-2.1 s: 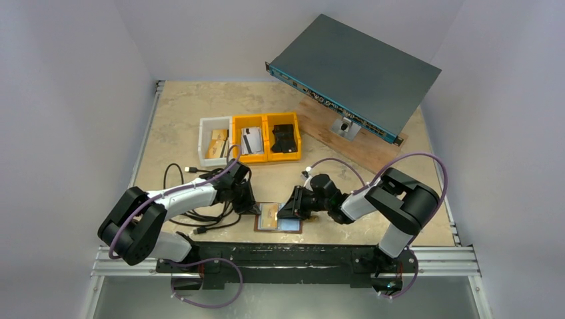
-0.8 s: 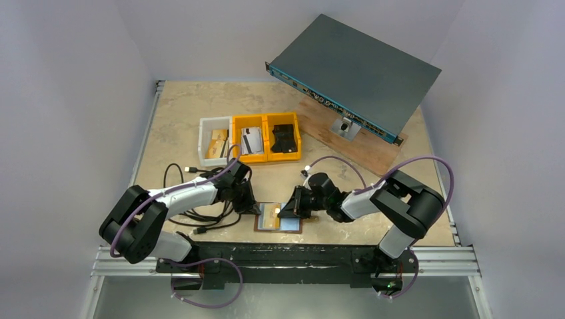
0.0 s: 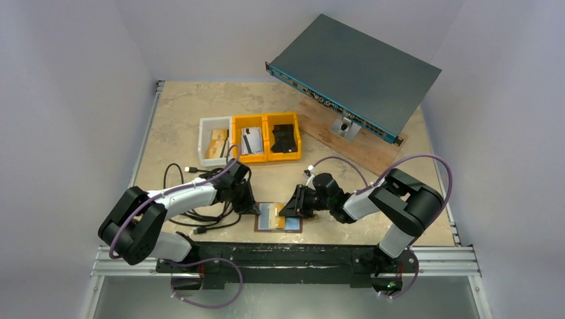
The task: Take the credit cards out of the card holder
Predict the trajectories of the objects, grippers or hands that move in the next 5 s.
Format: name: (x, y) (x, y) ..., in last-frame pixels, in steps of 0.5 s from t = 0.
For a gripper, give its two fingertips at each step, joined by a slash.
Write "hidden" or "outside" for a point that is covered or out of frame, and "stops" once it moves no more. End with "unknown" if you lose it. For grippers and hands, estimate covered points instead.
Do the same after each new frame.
gold credit card: (277, 216) (279, 216) (286, 214) (285, 207) (274, 194) (270, 192) (269, 191) hidden (220, 142) stops
robot's left gripper: (258, 212)/(258, 212) (258, 212)/(258, 212) (256, 211)/(257, 211) (252, 198)/(263, 195) (262, 194)/(273, 192) (270, 189)/(271, 189) (261, 184)/(261, 184) (219, 138)/(220, 137) (213, 134)/(216, 133) (203, 136)/(222, 129) (221, 175)/(239, 169)
robot's right gripper: (279, 213)/(282, 215) (282, 213)/(283, 213) (291, 211)/(292, 212) (288, 204)/(289, 204) (277, 192)/(278, 192) (273, 189)/(274, 189) (276, 181)/(289, 186) (288, 180)/(306, 183) (294, 180)/(312, 183) (293, 181)/(313, 184) (268, 205)/(289, 203)

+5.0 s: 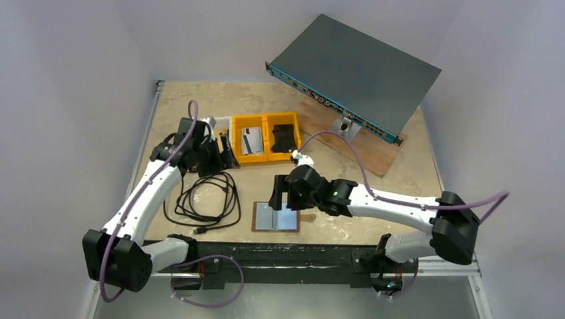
robot's left gripper: (221, 172)/(239, 166) (220, 184)/(239, 179) (222, 190)/(240, 185) (226, 196)/(243, 190) (249, 206)/(253, 205) (258, 209)/(259, 209) (258, 212)/(259, 212) (258, 211)/(259, 211) (262, 210)/(262, 210) (281, 213)/(281, 213) (284, 214)/(284, 214)
robot's right gripper: (270, 203)/(291, 202) (259, 216)/(275, 214) (261, 215)/(275, 213) (266, 216)/(270, 215) (269, 216)/(270, 216) (269, 215)/(270, 215) (269, 214)/(273, 215) (278, 211)/(283, 212) (288, 210)/(293, 210) (293, 208)/(297, 208) (287, 210)/(291, 210)

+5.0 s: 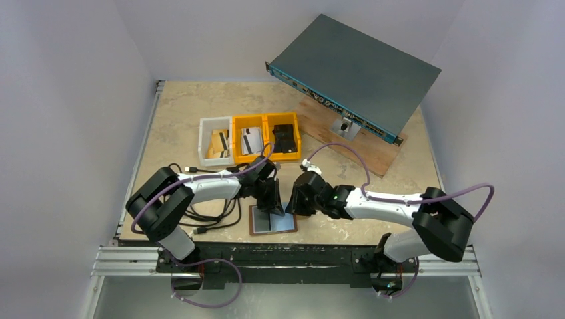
robot's left gripper: (284, 214)/(284, 213) (279, 208)/(279, 208) (254, 207)/(254, 207) (251, 213)/(252, 213) (252, 212)/(253, 212) (253, 212)/(253, 212) (253, 212)/(253, 212) (253, 212)/(254, 212) (255, 211)/(256, 210) (251, 212)/(252, 211) (256, 215)/(257, 215)
robot's right gripper: (286, 210)/(290, 211) (283, 216)/(286, 216) (283, 216)/(286, 216) (284, 216)/(286, 216) (277, 209)/(280, 210) (270, 214)/(274, 214) stops

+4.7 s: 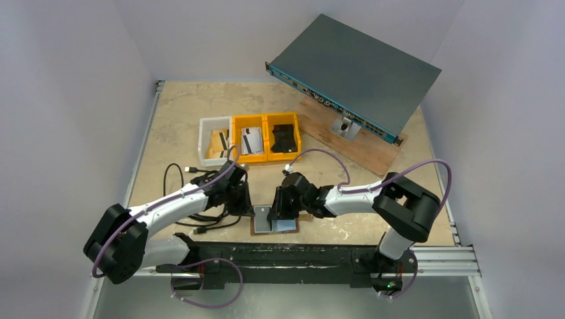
black credit card: (264, 219) (264, 219) (266, 219) (267, 219) (267, 219) (269, 219) (273, 219) (274, 219) (278, 217) (284, 212) (284, 203)
robot's left gripper: (253, 214)/(254, 214) (257, 216)/(258, 215) (262, 213)/(263, 213) (263, 213)/(263, 213) (263, 213)/(264, 213) (257, 216)/(258, 216) (257, 216)/(257, 216) (257, 216)/(258, 216) (257, 216)/(258, 216) (258, 216)/(258, 216) (256, 206)/(261, 205)
robot's right gripper: (268, 217)/(273, 217) (268, 217)/(273, 218) (270, 216)/(275, 217) (274, 218)/(276, 219) (274, 219)/(275, 220) (276, 219)/(277, 219) (280, 218)/(280, 219) (276, 216)/(280, 218) (279, 217)/(279, 218) (289, 213)/(290, 213) (292, 207)/(293, 208)

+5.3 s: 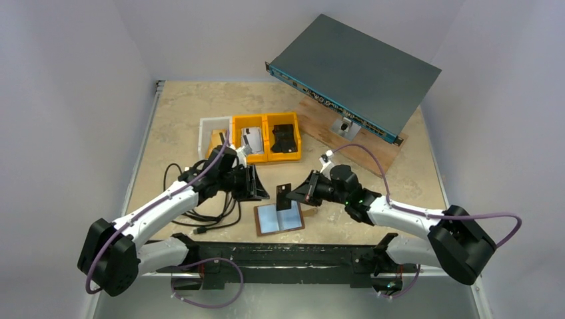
black credit card: (283, 197) (275, 192) (278, 177) (285, 150) (287, 142) (285, 139) stops
robot's left gripper: (262, 198)/(269, 196) (272, 194)/(274, 192) (272, 180)/(273, 180) (284, 147)/(284, 146) (284, 144)/(285, 144) (282, 140)/(284, 140) (277, 133)/(285, 130) (256, 172)/(265, 169) (248, 226)/(257, 223) (258, 223)/(265, 220) (259, 221)/(264, 219)
robot's right gripper: (287, 196)/(288, 196) (278, 191)/(279, 192) (287, 177)/(297, 183) (304, 180)/(317, 185) (310, 182)/(322, 187) (310, 184)/(323, 188) (307, 185)/(320, 190) (309, 200)/(324, 203) (305, 207)/(319, 209) (310, 210)/(315, 211) (311, 212)/(313, 212)

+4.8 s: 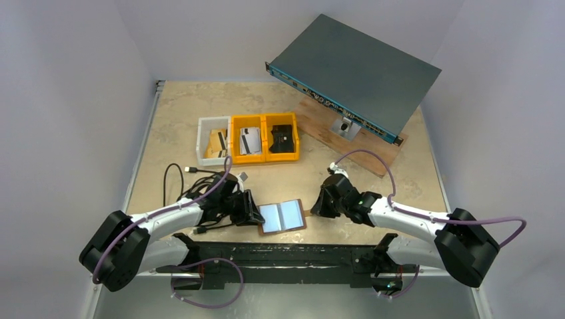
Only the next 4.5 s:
robot's left gripper: (259, 222)/(264, 220) (265, 213)/(270, 211) (280, 213)/(288, 210) (286, 212)/(296, 208) (288, 212)/(291, 211) (287, 213)/(288, 213) (285, 213)/(286, 213) (279, 211)/(279, 211) (255, 185)/(270, 185) (214, 169)/(241, 170)
robot's right gripper: (312, 211)/(313, 211) (309, 214)/(310, 214) (305, 212)/(306, 212) (305, 212)/(306, 213) (300, 208)/(301, 209) (293, 210)/(296, 210) (289, 209)/(293, 210) (284, 207)/(292, 209) (272, 187)/(292, 191) (286, 164)/(308, 168)

